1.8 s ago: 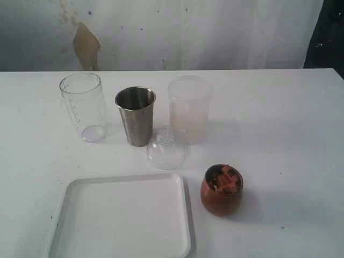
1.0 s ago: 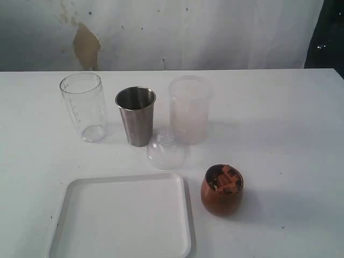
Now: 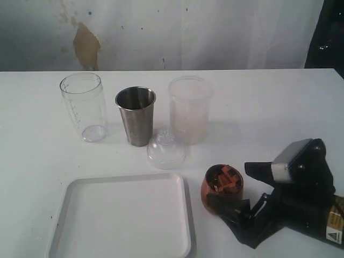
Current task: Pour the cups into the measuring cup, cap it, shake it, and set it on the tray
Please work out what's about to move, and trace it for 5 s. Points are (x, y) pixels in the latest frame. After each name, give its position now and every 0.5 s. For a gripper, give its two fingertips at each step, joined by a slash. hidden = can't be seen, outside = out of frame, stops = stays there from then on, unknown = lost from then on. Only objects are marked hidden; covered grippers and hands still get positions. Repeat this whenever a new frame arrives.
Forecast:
brown wooden cup: (222, 190) (222, 190) (222, 190) (222, 190) (222, 189) (221, 175) (212, 102) (175, 57) hidden hidden (101, 49)
brown and gold pieces: (226, 180) (226, 180) (226, 180) (226, 180) (226, 179) (227, 165) (211, 89) (164, 44) hidden hidden (90, 127)
robot's right gripper: (210, 199)/(245, 168) (209, 190)/(244, 162) (206, 197)/(239, 172) (203, 201)/(235, 174) (202, 201)/(225, 179) (201, 186)/(225, 163) (214, 107)/(247, 96) (147, 70)/(177, 47) (114, 69)/(138, 41) (108, 64)/(118, 29) (105, 61)/(106, 25)

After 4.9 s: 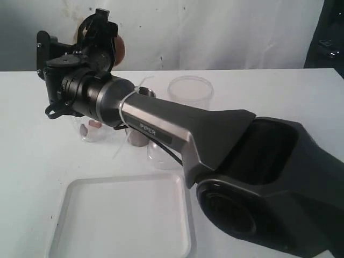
brown wooden cup: (102, 49) (99, 49) (97, 49) (91, 47) (91, 39) (94, 30) (88, 31) (85, 51) (95, 69) (224, 74) (267, 111)
robot's right gripper: (104, 63)/(107, 27) (106, 64)/(95, 30) (108, 60)/(88, 28) (103, 55)/(75, 28) (101, 50)/(69, 28) (101, 43)/(73, 14) (89, 55)/(93, 14) (60, 67)/(88, 40) (74, 87)/(109, 63) (235, 71)/(276, 66) (251, 112)/(289, 110)

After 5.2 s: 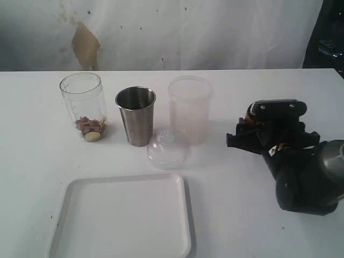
brown wooden cup: (262, 126) (259, 137) stops
robot's left gripper: outside outside outside outside outside outside outside outside outside outside (35, 109)/(59, 118)
robot's right gripper: (243, 122)/(278, 120) (239, 132)/(272, 131) (233, 133)/(271, 132) (232, 104)/(274, 103) (266, 124)/(266, 124) (281, 180)/(281, 180) outside (331, 190)/(331, 190) (328, 193)/(328, 193) stops

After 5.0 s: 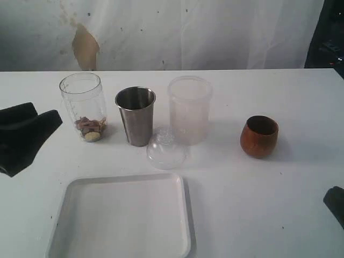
stainless steel cup: (136, 116) (136, 116) (136, 116) (136, 115) (136, 114) (136, 113) (134, 108) (121, 80) (85, 37) (25, 43) (30, 48)
clear measuring cup: (84, 107) (84, 107) (84, 107) (85, 106) (86, 103) stops
brown and gold pieces: (91, 129) (91, 129) hidden hidden hidden (94, 122) (94, 122) hidden (94, 122) stops
robot's left gripper: (35, 109)/(59, 118) (96, 116)/(124, 133) (109, 113)/(136, 126) (117, 111)/(143, 123) (123, 109)/(149, 119) (126, 114)/(150, 123) (125, 112)/(149, 121) (114, 77)/(141, 88) (54, 33)/(88, 47) (5, 37)/(41, 56) (13, 42)/(44, 64)

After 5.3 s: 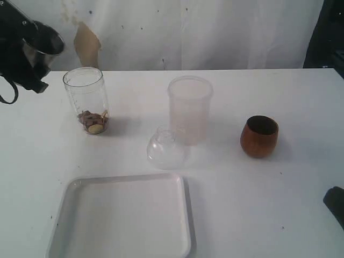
stainless steel cup: (33, 52) (39, 50) (44, 49) (48, 49) (49, 50) (51, 48) (55, 45) (59, 42) (62, 41) (62, 39) (54, 39)
robot's left gripper: (18, 45)/(45, 70) (21, 46)/(46, 73) (26, 37)/(49, 66) (33, 40)/(52, 70) (34, 41)/(49, 72) (36, 37)/(49, 69) (45, 30)/(54, 64) (48, 25)/(55, 59) (52, 20)/(56, 55) (53, 18)/(55, 53) (38, 31)/(56, 62)

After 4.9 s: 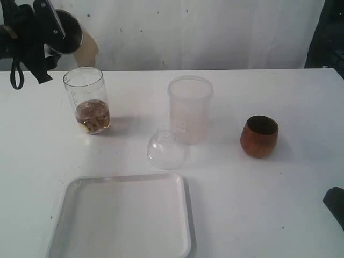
stainless steel cup: (56, 36) (33, 50) (9, 64) (21, 84) (40, 106) (44, 116) (47, 126) (51, 135) stops
robot's left gripper: (40, 23)/(55, 56) (14, 44)/(46, 59) outside/(9, 71) (6, 83)/(35, 87) (33, 106)/(56, 116) (40, 129)/(60, 140) (44, 133)/(62, 145) (23, 143)/(50, 161) outside outside outside

